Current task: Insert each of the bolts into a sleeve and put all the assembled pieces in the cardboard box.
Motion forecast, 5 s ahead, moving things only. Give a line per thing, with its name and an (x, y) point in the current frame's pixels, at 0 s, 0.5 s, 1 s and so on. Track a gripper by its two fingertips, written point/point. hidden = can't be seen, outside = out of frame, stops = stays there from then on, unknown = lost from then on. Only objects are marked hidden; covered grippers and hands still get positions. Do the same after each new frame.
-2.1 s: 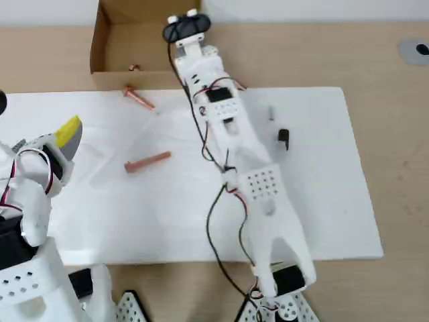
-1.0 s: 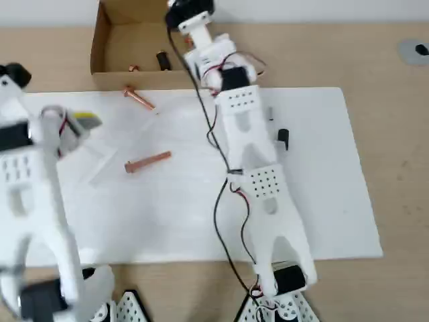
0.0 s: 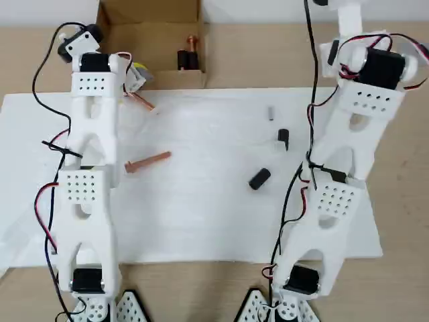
copper bolt: (139, 99) (137, 104) (136, 108) (126, 99) (100, 65) (71, 40) (83, 110) (89, 140) (96, 146) stops
left gripper: (143, 74)/(119, 99) (139, 83)/(121, 101) (135, 92)/(123, 102) (125, 87)/(116, 91) (103, 54)/(93, 57) (75, 29)/(62, 31) (87, 100)/(74, 102) (92, 127)/(79, 130) (98, 132)/(86, 135) stops
right gripper: (332, 57)/(355, 60) (330, 60)/(353, 63) (328, 62)/(351, 66) (327, 64)/(350, 67) (322, 68)/(345, 71) (294, 97)/(319, 99) (266, 156)/(292, 153) (249, 176)/(276, 169) (247, 180)/(274, 172) (251, 182)/(269, 173) (255, 178)/(270, 171)

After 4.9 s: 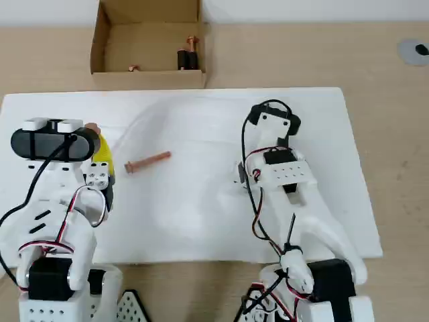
copper bolt: (97, 146) (84, 145) (84, 138) (88, 130) (92, 123) (127, 97) (171, 96) (178, 109) (175, 121) (176, 120) (178, 119)
copper bolt: (147, 162) (147, 160) (146, 155) (146, 149) (145, 144) (145, 144) hidden hidden hidden hidden hidden
black sleeve: hidden hidden hidden hidden (307, 174) (252, 148) (213, 145) (193, 153) stops
left gripper: (99, 134)/(87, 136) (84, 131)/(72, 134) (85, 123)/(71, 126) (89, 114)/(74, 117) (93, 105)/(77, 108) (129, 78)/(113, 82) (174, 78)/(159, 80) (180, 90)/(165, 93) (177, 103)/(161, 106) (178, 102)/(163, 105) (180, 102)/(164, 104)
right gripper: (253, 182)/(267, 174) (263, 160)/(278, 155) (275, 163)/(290, 159) (287, 171)/(303, 168) (300, 180)/(316, 177) (245, 153)/(260, 148) (207, 149)/(221, 141) (187, 158)/(201, 148) stops

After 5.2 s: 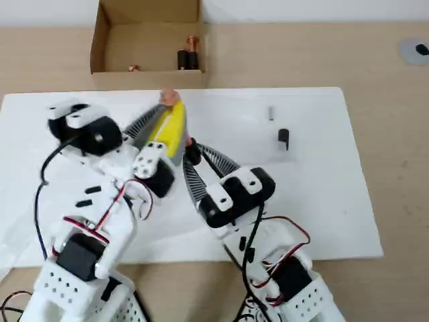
copper bolt: (178, 118) (185, 125) (187, 133) (194, 128) (202, 123) (193, 93) hidden hidden hidden (160, 71) (158, 71)
black sleeve: (192, 152) (194, 152) (194, 152) (198, 140) (203, 128) (191, 93) hidden hidden hidden hidden hidden
left gripper: (180, 101)/(165, 104) (189, 108)/(171, 110) (196, 115)/(174, 117) (158, 121)/(141, 123) (120, 128)/(108, 130) (84, 140)/(76, 142) (57, 154)/(50, 156) (38, 165)/(29, 167) (42, 173)/(32, 176) (53, 187)/(43, 190) (77, 164)/(66, 169)
right gripper: (186, 156)/(199, 145) (187, 158)/(200, 145) (187, 158)/(200, 145) (191, 144)/(206, 133) (196, 131)/(211, 120) (185, 97)/(200, 88) (176, 67)/(190, 61) (173, 53)/(186, 48) (170, 61)/(186, 55) (179, 69)/(203, 61) (215, 77)/(236, 72)

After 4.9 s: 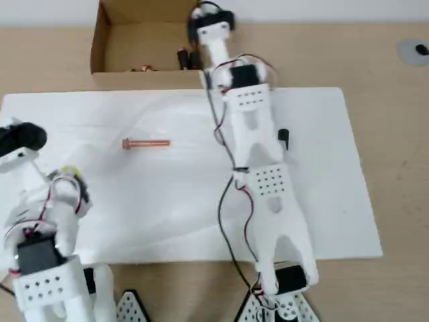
copper bolt: (145, 144) (145, 144) (145, 144) (146, 143) (149, 146) (159, 171) (171, 180) (177, 184) (179, 185) (181, 187) (174, 166)
left gripper: (72, 168)/(62, 171) (94, 148)/(83, 161) (115, 127)/(104, 151) (125, 118)/(114, 146) (131, 117)/(119, 142) (121, 143)/(108, 147) (138, 139)/(119, 152) (151, 151)/(137, 165) (160, 172)/(159, 182) (170, 194)/(182, 199) (169, 178)/(167, 175)
right gripper: (208, 76)/(230, 71) (241, 80)/(263, 77) (274, 83)/(295, 83) (283, 86)/(304, 87) (271, 87)/(294, 87) (271, 89)/(293, 89) (268, 100)/(291, 99) (272, 106)/(295, 106) (280, 109)/(303, 111) (288, 113)/(312, 117) (296, 115)/(319, 119)

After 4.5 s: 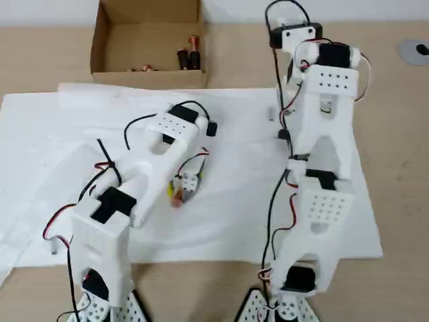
copper bolt: (181, 187) (174, 166) (157, 156) (144, 157) stops
left gripper: (170, 194)/(182, 199) (169, 178)/(167, 175) (147, 168)/(141, 158) (127, 162)/(126, 147) (150, 166)/(129, 149) (156, 158)/(132, 157) (143, 136)/(134, 162) (141, 133)/(137, 166) (137, 138)/(133, 165) (133, 143)/(129, 160) (133, 144)/(129, 156)
right gripper: (288, 113)/(312, 117) (296, 115)/(319, 119) (304, 118)/(327, 123) (314, 129)/(337, 135) (318, 138)/(340, 144) stops

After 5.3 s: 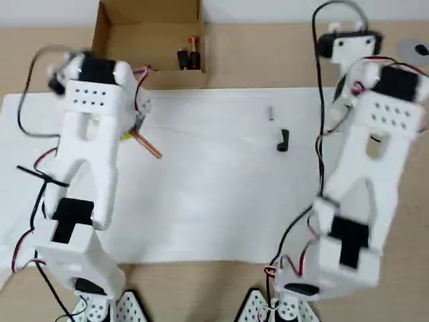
copper bolt: (143, 140) (109, 117) (88, 144) (88, 149) (87, 152) (87, 152) (87, 152) (85, 163) (81, 170) (81, 170) (82, 167)
black sleeve: (284, 140) (284, 140) (284, 140) (284, 140) hidden hidden (282, 142) (282, 142) (281, 141) (284, 134) (318, 85)
left gripper: (135, 129)/(126, 137) (115, 99)/(103, 102) (96, 134)/(80, 135) (93, 137)/(78, 138) (92, 139)/(76, 140) (92, 139)/(76, 140) (92, 139)/(76, 140) (90, 150)/(74, 151) (88, 156)/(70, 158) stops
right gripper: (328, 130)/(353, 136) (302, 153)/(328, 156) (287, 141)/(314, 142) (282, 140)/(307, 142) (276, 138)/(301, 140) (270, 136)/(296, 138) (273, 138)/(291, 140) (274, 138)/(290, 140) (273, 138)/(289, 140) (277, 131)/(293, 133) (310, 88)/(326, 89)

